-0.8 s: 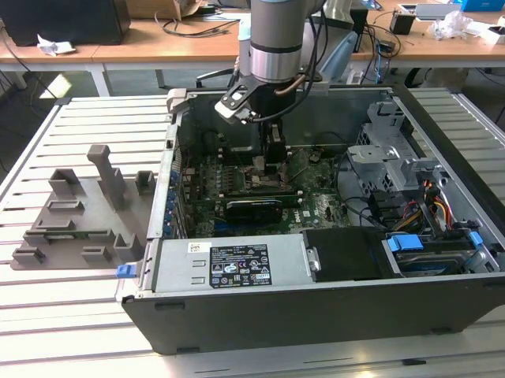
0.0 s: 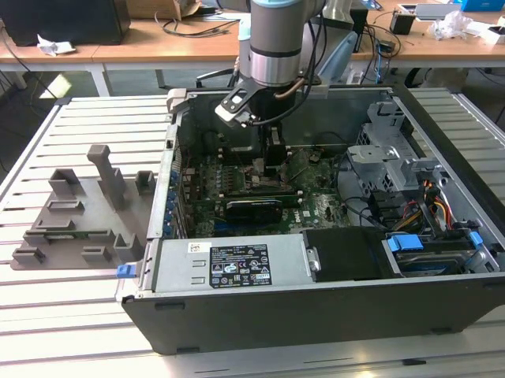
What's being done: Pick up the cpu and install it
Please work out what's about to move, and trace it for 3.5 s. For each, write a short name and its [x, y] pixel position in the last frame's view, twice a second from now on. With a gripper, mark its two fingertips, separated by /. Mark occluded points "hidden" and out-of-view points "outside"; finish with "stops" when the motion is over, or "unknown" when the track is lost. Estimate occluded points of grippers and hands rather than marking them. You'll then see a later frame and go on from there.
silver square CPU: [265, 165] [265, 168] [265, 170] [264, 174] stops
gripper: [272, 176]/[269, 162] [272, 177]/[269, 163] [271, 182]/[268, 167] [270, 184]/[268, 169] stops

